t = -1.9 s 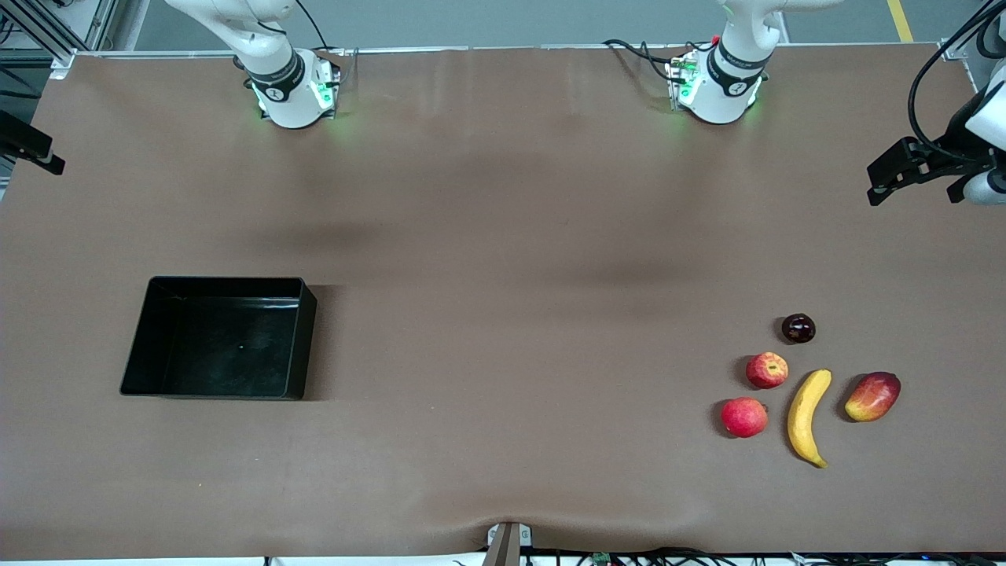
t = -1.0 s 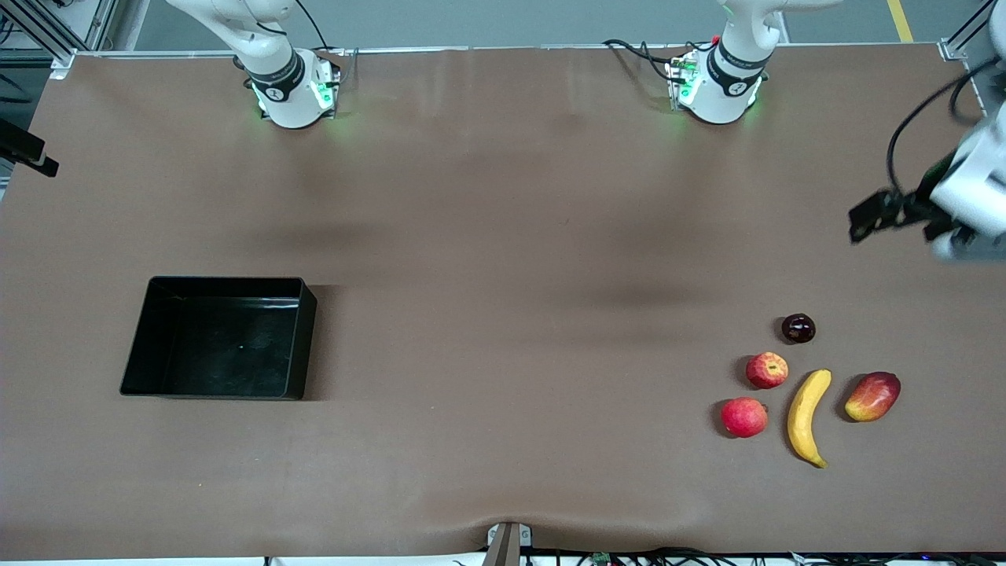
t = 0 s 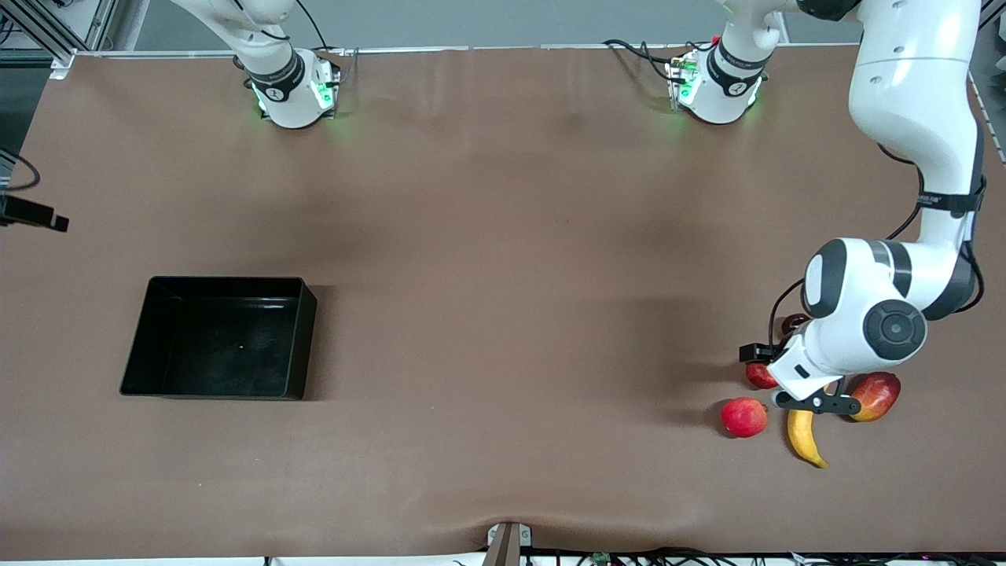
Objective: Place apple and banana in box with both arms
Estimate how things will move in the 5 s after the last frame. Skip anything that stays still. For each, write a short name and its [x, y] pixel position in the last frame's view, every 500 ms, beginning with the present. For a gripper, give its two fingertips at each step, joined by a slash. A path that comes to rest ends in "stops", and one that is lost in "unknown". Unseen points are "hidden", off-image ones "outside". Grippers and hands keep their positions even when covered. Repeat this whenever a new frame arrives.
black box: [220, 338] [220, 338] [220, 338] [220, 338] [228, 333] [240, 326] [292, 317] [411, 308] [509, 304] [550, 296] [556, 300]
red-yellow apple: [767, 369] [767, 369] [767, 369] [769, 373] [770, 370] [770, 361] [770, 354] [768, 351] [748, 345] [715, 335] [651, 313]
robot's left gripper: [748, 359]/[796, 363] [743, 365]/[788, 370] [750, 368]/[793, 373] [753, 370]/[786, 374] [765, 374]/[801, 379] [757, 362]/[796, 362] [751, 352]/[791, 351] [750, 349]/[791, 348] [726, 345]/[766, 342] [696, 335]/[737, 333] [630, 310]/[668, 308]
robot's right gripper: [9, 220]/[64, 226] [64, 288]/[111, 293] [93, 329]/[137, 329] [116, 335]/[154, 334] [141, 330]/[148, 330] [150, 329]/[153, 329] [203, 316]/[206, 316] [333, 296]/[336, 296] [429, 289]/[432, 289] [473, 284]/[476, 285] [471, 290]/[499, 292]

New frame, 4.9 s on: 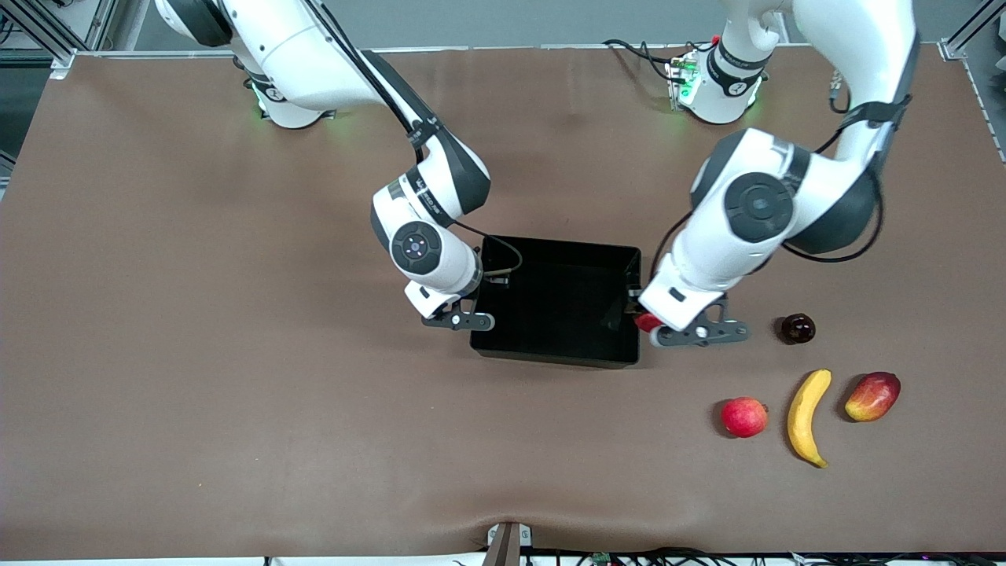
red-yellow apple: [654, 314] [630, 304] [606, 293] [593, 288] hidden hidden [589, 291] stops
yellow banana: [806, 417] [806, 417] [806, 417] [806, 417] [806, 417] [806, 417] [806, 417] [806, 417] [806, 417] [819, 421] [831, 426]
robot's left gripper: [635, 312]/[674, 310] [599, 283]/[634, 281] [574, 278]/[607, 277] [573, 290]/[604, 289] [571, 292]/[608, 291] [587, 301]/[634, 297] [698, 340]/[749, 342] [764, 377]/[812, 393] [785, 388]/[827, 411] [798, 400]/[814, 409] [823, 394]/[842, 406]
robot's right gripper: [474, 288]/[499, 289] [379, 295]/[428, 303] [215, 272]/[268, 281] [89, 208]/[149, 216] [34, 159]/[97, 158] [2, 165]/[72, 166] outside/[62, 169] stops

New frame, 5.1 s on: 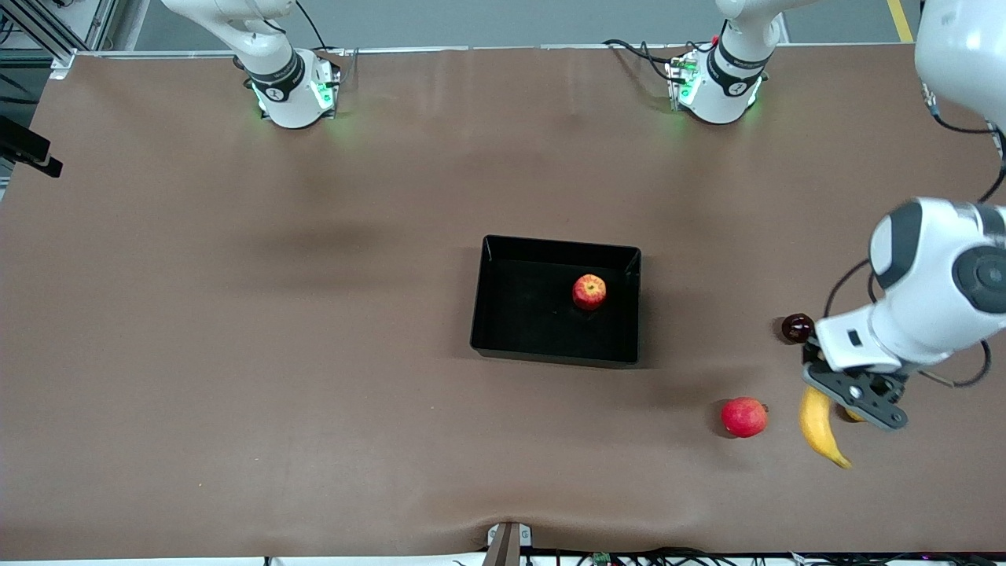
yellow banana: [822, 415] [693, 350] [573, 300] [546, 300] [533, 303] stops
robot's left gripper: [813, 381]/[833, 393] [680, 319]/[700, 327] [554, 273]/[572, 278] [519, 280]/[534, 285] [517, 287]/[532, 291] [510, 293]/[548, 301] [600, 310]/[656, 306] [697, 293]/[759, 278] [800, 247]/[871, 240] [846, 206]/[914, 203] [832, 179]/[900, 177]

